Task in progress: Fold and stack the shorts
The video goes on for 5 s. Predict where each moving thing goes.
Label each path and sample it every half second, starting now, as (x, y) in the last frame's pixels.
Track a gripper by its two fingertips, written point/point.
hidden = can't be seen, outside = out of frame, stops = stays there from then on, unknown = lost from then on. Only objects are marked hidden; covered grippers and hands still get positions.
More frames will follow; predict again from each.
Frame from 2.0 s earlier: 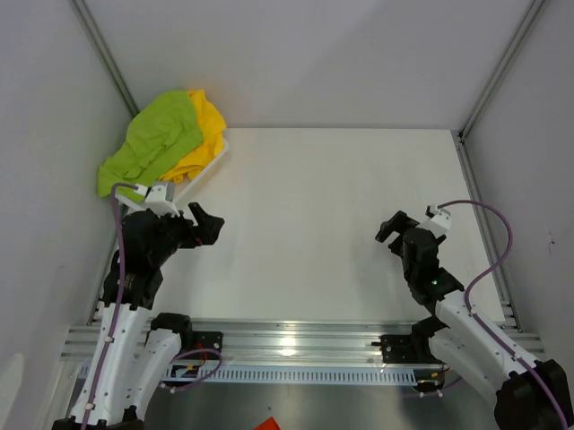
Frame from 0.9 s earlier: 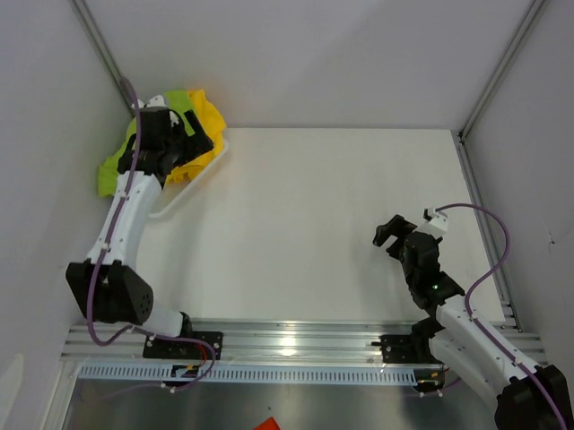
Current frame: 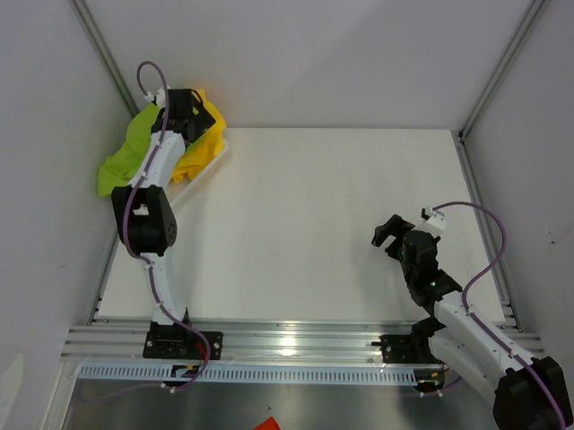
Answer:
lime green shorts: (152, 145) (153, 147) (153, 147) (153, 147) (153, 147) (153, 147) (151, 149) (143, 134) (135, 116) (170, 130) (265, 132)
white plastic basket: (167, 169) (167, 169) (167, 169) (167, 169) (167, 169) (167, 169) (167, 169) (170, 171) (178, 175) stops
robot's left gripper: (188, 142)/(208, 124) (192, 157)/(200, 150) (174, 129)/(177, 127) (161, 119)/(177, 106) (192, 142)/(213, 130) (190, 146)/(202, 138) (192, 148)/(192, 148) (160, 96)/(160, 96) (98, 37)/(98, 37) outside (285, 20)/(285, 20)

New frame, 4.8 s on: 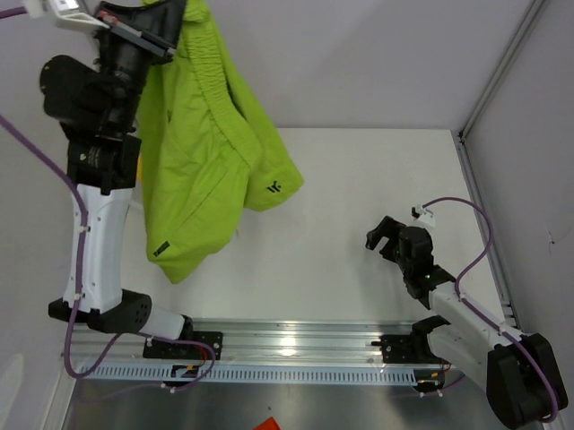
lime green shorts: (206, 148) (325, 117) (341, 173) (328, 185) (315, 197) (305, 203) (303, 203) (302, 204) (300, 205) (306, 206) (318, 214)
robot's left gripper: outside (333, 40)/(333, 40) (328, 149)/(328, 149) (313, 171)/(313, 171) (285, 201)/(285, 201) (267, 203)/(267, 203) (263, 204)/(264, 204) (260, 202)/(260, 202) (257, 202)/(257, 202) (254, 223)/(254, 223) (243, 235)/(258, 239)
robot's right gripper: (369, 233)/(395, 244) (375, 225)/(400, 235) (368, 231)/(391, 237) (356, 236)/(380, 240) (360, 228)/(383, 234) (355, 237)/(372, 243) (347, 241)/(355, 243) (343, 241)/(351, 243) (343, 243)/(343, 243) (386, 210)/(386, 210) (419, 207)/(419, 207)

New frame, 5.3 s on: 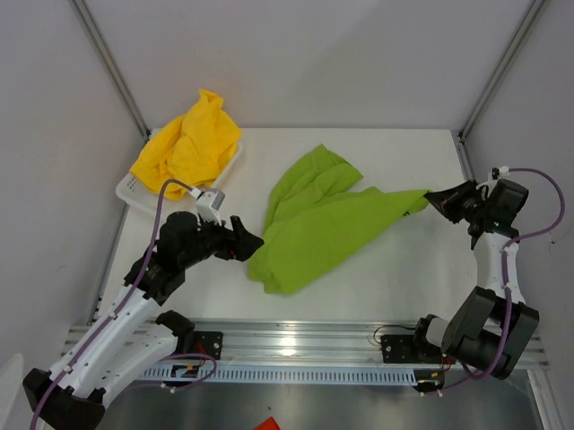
lime green shorts: (324, 220) (334, 217) (336, 214) (335, 213) (335, 211) (339, 214) (356, 232) (350, 234) (348, 228) stops
robot's left gripper: (240, 236)/(262, 240) (265, 252)/(287, 264) (293, 273)/(316, 296) (297, 285)/(314, 310) (286, 273)/(302, 290) (300, 290)/(300, 290) (321, 301)/(321, 301) (301, 292)/(301, 292) (298, 281)/(301, 278) (282, 260)/(300, 257) (270, 263)/(294, 267)
robot's right gripper: (427, 195)/(427, 195) (432, 171)/(432, 171) (427, 175)/(427, 175) (425, 176)/(425, 176) (425, 176)/(425, 176) (431, 184)/(431, 184) (451, 160)/(451, 160) (424, 186)/(424, 186) (414, 182)/(417, 183) (411, 195)/(421, 202) (409, 187)/(422, 196)

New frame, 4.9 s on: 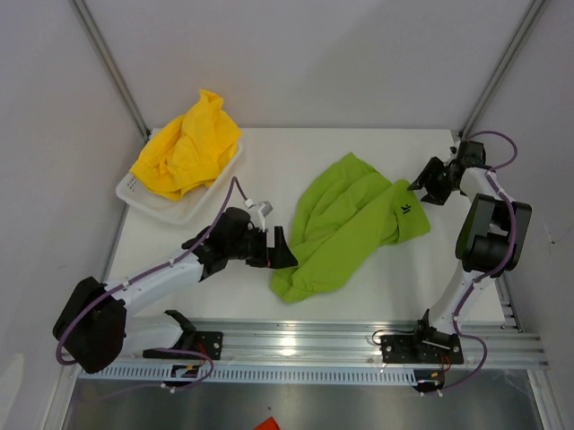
lime green shorts: (347, 228) (347, 228) (347, 228) (347, 228) (347, 228) (348, 225) (348, 222) stops
robot's left gripper: (275, 260)/(296, 262) (269, 261)/(294, 266) (268, 262)/(293, 268) (268, 263)/(293, 270) (292, 270)/(316, 289) (296, 279)/(316, 304) (298, 291)/(298, 291) (307, 274)/(307, 274) (284, 271)/(287, 271) (284, 249)/(300, 256) (319, 294)/(334, 311)
robot's right gripper: (409, 189)/(422, 199) (410, 184)/(420, 191) (404, 188)/(413, 195) (404, 201)/(404, 201) (410, 195)/(410, 195) (413, 197)/(413, 197) (420, 192)/(420, 192) stops

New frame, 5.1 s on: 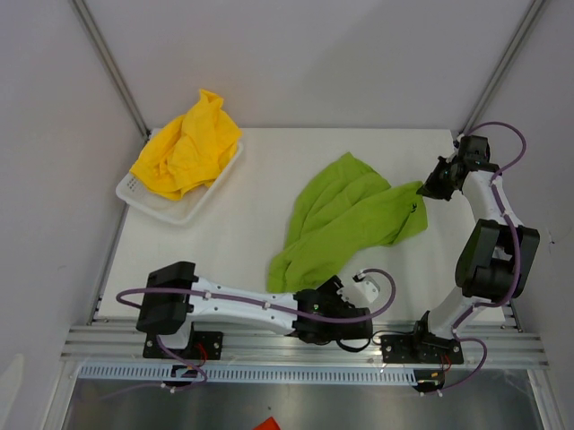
lime green shorts: (346, 220) (346, 219) (346, 215) (349, 220) (352, 228) (349, 210) (345, 192) (323, 201) (305, 223) (313, 215) (300, 209)
robot's left gripper: (320, 295)/(336, 313) (312, 285)/(327, 301) (310, 274)/(310, 274) (309, 269)/(309, 269) (324, 286)/(324, 286) (321, 287)/(321, 287) (290, 209)/(290, 209) (215, 186)/(215, 186) (173, 200)/(173, 200) (178, 180)/(178, 180) (185, 176)/(185, 176)
robot's right gripper: (419, 193)/(419, 193) (419, 193)/(419, 193) (419, 193)/(419, 193) (419, 192)/(419, 192) (441, 181)/(441, 181) (448, 173)/(448, 173) (458, 135)/(458, 135) (497, 121)/(497, 121) (472, 124)/(472, 124) (495, 104)/(495, 104) (431, 117)/(431, 117)

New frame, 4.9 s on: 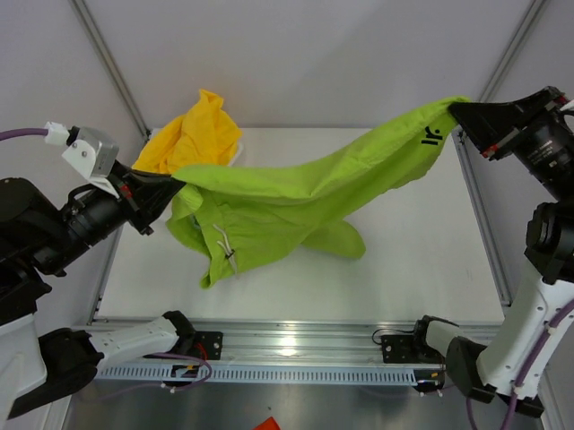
lime green shorts: (297, 199) (309, 234) (315, 268) (319, 271) (326, 260) (324, 233) (320, 214) stops
robot's left gripper: (186, 175)/(186, 175) (176, 192)/(176, 192) (142, 233)/(142, 233) (265, 185)/(265, 185) (279, 185)/(279, 185) (276, 159)/(276, 159) (253, 151)/(274, 147) (250, 142)/(275, 141) (243, 157)/(266, 154) (243, 158)/(266, 153) (244, 154)/(267, 149)
robot's right gripper: (455, 103)/(455, 103) (442, 162)/(442, 162) (524, 227)/(524, 227) (413, 141)/(413, 141) (417, 160)/(417, 160) (399, 134)/(399, 134) (371, 117)/(387, 132) (382, 132)/(400, 147) (402, 180)/(414, 189) (397, 199)/(407, 206) (397, 202)/(402, 207)

